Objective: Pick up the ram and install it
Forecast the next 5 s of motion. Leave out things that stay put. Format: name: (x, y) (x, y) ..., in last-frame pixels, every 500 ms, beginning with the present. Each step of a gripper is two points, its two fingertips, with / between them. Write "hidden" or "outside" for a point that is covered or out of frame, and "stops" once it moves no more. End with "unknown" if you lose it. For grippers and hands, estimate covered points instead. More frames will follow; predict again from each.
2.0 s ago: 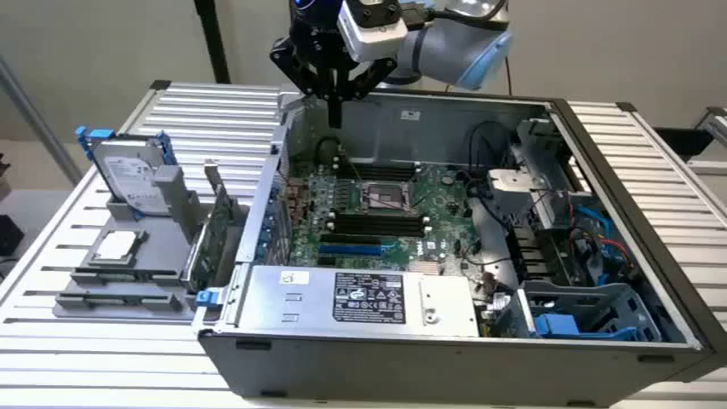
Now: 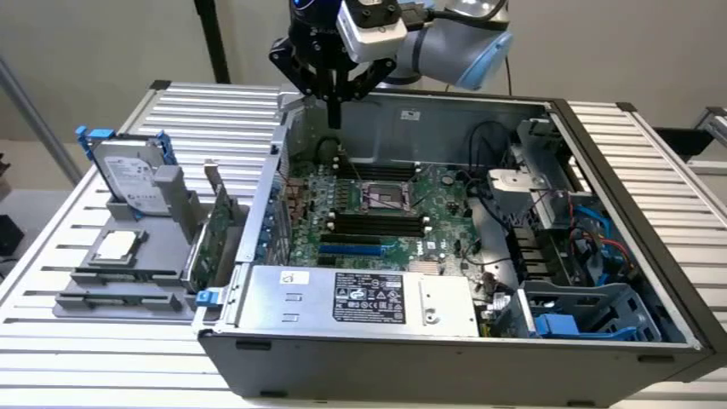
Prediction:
gripper: (335, 123)/(335, 123) (326, 133)/(326, 133) (308, 139)/(308, 139) (286, 144)/(286, 144) (264, 148)/(264, 148) (242, 152)/(242, 152) (219, 155)/(219, 155) (197, 161)/(197, 161) (176, 166)/(176, 166) (155, 172)/(155, 172) (134, 177)/(134, 177)

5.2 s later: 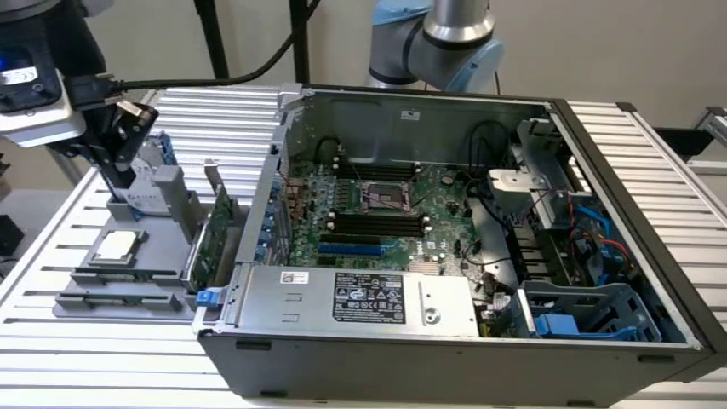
gripper: (125, 180)/(125, 180) (105, 186)/(105, 186) (89, 191)/(89, 191) stops

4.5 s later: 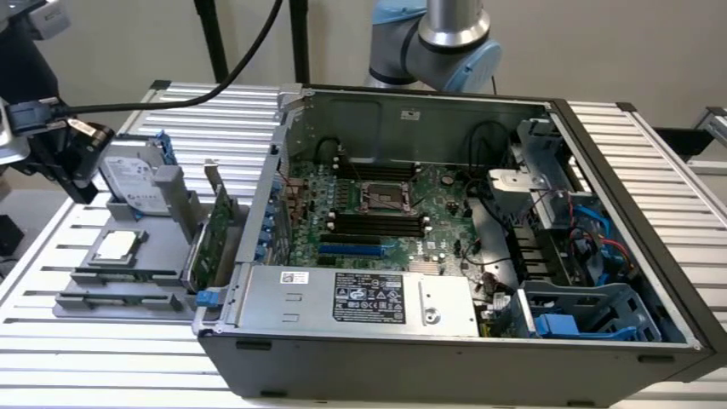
gripper: (88, 194)/(88, 194) (88, 194)/(88, 194) (88, 195)/(88, 195) (89, 197)/(89, 197) (89, 198)/(89, 198) (90, 200)/(90, 200) (91, 203)/(91, 203) (92, 205)/(92, 205) (93, 207)/(93, 207) stops

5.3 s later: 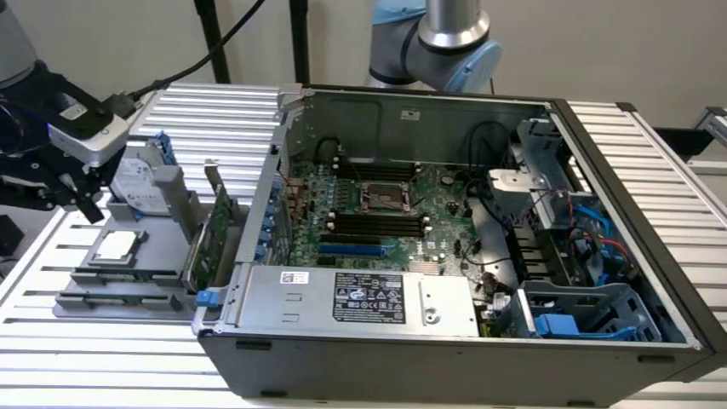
gripper: (95, 213)/(95, 213) (96, 216)/(96, 216) (96, 218)/(96, 218) (97, 220)/(97, 220) (97, 222)/(97, 222) (98, 224)/(98, 224) (99, 226)/(99, 226) (99, 229)/(99, 229) (100, 231)/(100, 231) (99, 235)/(99, 235) (95, 247)/(95, 247)

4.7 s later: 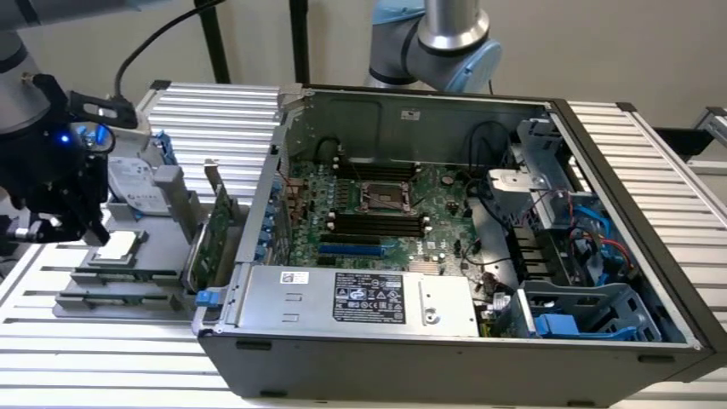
gripper: (98, 240)/(98, 240) (94, 250)/(94, 250) (105, 218)/(69, 280) (106, 219)/(70, 281) (109, 224)/(73, 286) (111, 230)/(77, 292) (114, 236)/(80, 298) (116, 242)/(82, 304) (118, 246)/(86, 308) (121, 251)/(90, 312) (124, 255)/(93, 316)

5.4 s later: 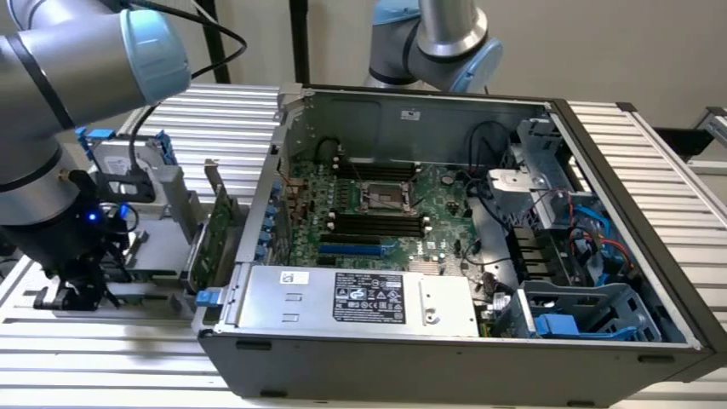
green RAM stick: (118, 300) (118, 300) (118, 300) (118, 300) (118, 300) (118, 299) (118, 299) (118, 299) (113, 293) (107, 287) (99, 277)
gripper: (126, 258)/(96, 319) (129, 262)/(100, 322) (121, 297)/(121, 297) (122, 297)/(122, 297) (122, 297)/(122, 297) (122, 297)/(122, 297) (122, 297)/(122, 297) (122, 296)/(122, 296) (118, 292)/(118, 292) (111, 283)/(111, 283) (103, 273)/(103, 273)

